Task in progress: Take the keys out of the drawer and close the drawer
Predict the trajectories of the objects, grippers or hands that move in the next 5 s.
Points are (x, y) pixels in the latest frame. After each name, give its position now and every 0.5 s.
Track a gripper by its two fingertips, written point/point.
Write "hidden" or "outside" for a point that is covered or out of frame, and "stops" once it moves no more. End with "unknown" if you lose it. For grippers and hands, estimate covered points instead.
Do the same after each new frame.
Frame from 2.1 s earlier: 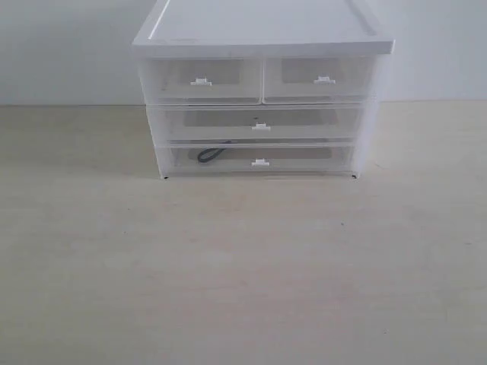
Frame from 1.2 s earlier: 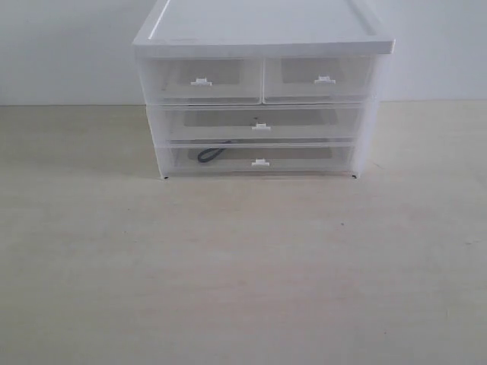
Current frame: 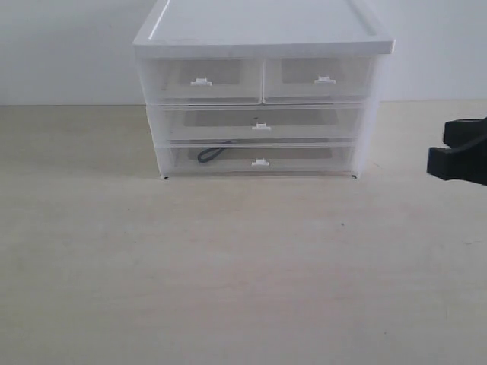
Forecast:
robot's left gripper: outside outside outside outside (104, 85)/(107, 86) (175, 82)/(177, 83) (181, 86)/(184, 87) (193, 92)/(195, 93) (188, 92)/(190, 93) (182, 95)/(184, 97) (180, 95)/(182, 96)
robot's right gripper: (455, 131)/(455, 131) (412, 150)/(412, 150) (369, 151)/(369, 151) (342, 170)/(342, 170) (320, 190)/(321, 190) (310, 177)/(310, 177) (294, 179)/(294, 179) (291, 172)/(291, 172) (289, 200)/(289, 200) (282, 189)/(282, 189) (280, 184)/(280, 184)

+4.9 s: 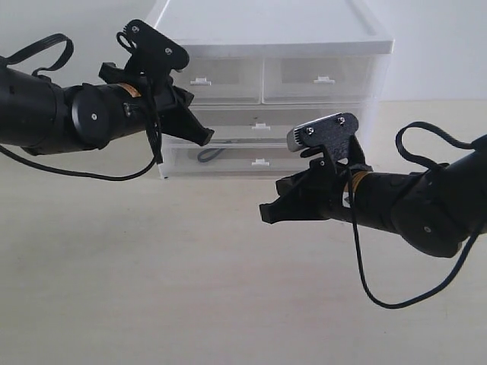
robot's right gripper: (281, 187)/(281, 187) (269, 177)/(279, 173) (248, 176)/(273, 170) (255, 175)/(280, 171) (252, 157)/(277, 155) (244, 165)/(269, 163) (245, 172)/(270, 170) (250, 170)/(269, 169) (264, 174)/(265, 174) (264, 189)/(264, 189) (251, 177)/(251, 177)

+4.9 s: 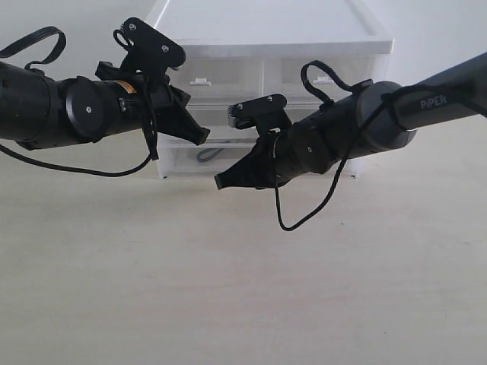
robot's right gripper: (251, 177)/(251, 177) (254, 177)/(254, 177) (261, 175)/(265, 174) (244, 169)/(272, 163) (251, 167)/(279, 163) (250, 167)/(278, 164) (245, 166)/(273, 165) (253, 168)/(266, 166) (264, 170)/(264, 170) (271, 165)/(271, 165) (293, 189)/(294, 189)

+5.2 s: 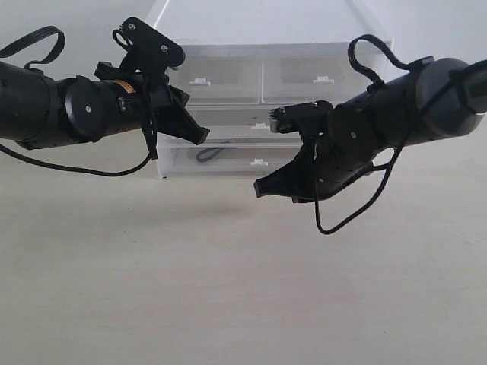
robot's right gripper: (295, 196)/(295, 196) (301, 195)/(301, 196) (286, 175)/(286, 175) (274, 153)/(274, 153) (273, 192)/(274, 192) (258, 178)/(258, 178) (264, 177)/(264, 177) (258, 183)/(258, 183) (259, 184)/(259, 184) stops

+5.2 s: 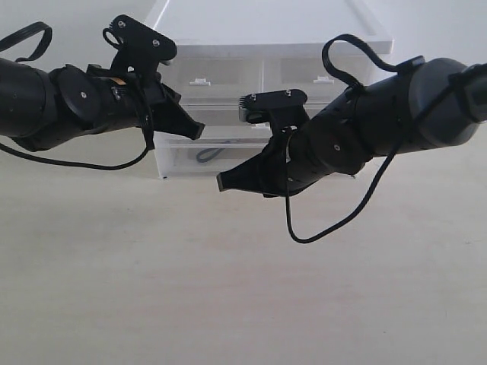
robot's right gripper: (261, 186)/(261, 186) (262, 187)/(262, 187) (276, 176)/(276, 176) (260, 190)/(260, 190) (260, 171)/(260, 171) (246, 167)/(261, 166) (247, 176)/(282, 175) (243, 160)/(278, 160) (244, 160)/(278, 163) (250, 167)/(273, 167) (245, 168)/(274, 167)

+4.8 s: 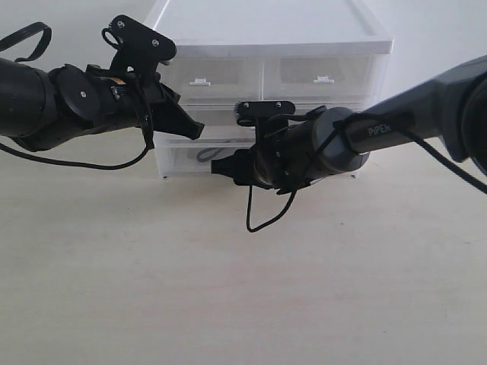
wide clear plastic drawer: (259, 159) (259, 159) (259, 159) (259, 159) (259, 161) (259, 166) (261, 170) (262, 175) stops
keys with dark loop strap: (215, 151) (215, 151) (215, 151) (215, 151) (215, 154) (215, 159) (215, 165) (215, 172) (215, 174) (215, 174) hidden
robot's right gripper: (245, 168)/(274, 168) (245, 164)/(274, 163) (251, 163)/(267, 162) (250, 164)/(266, 163) (251, 170)/(267, 168) (252, 177)/(268, 174) (252, 186)/(269, 182) (257, 191)/(273, 186) (262, 193)/(290, 184) (277, 209)/(306, 199) (317, 170)/(318, 170)

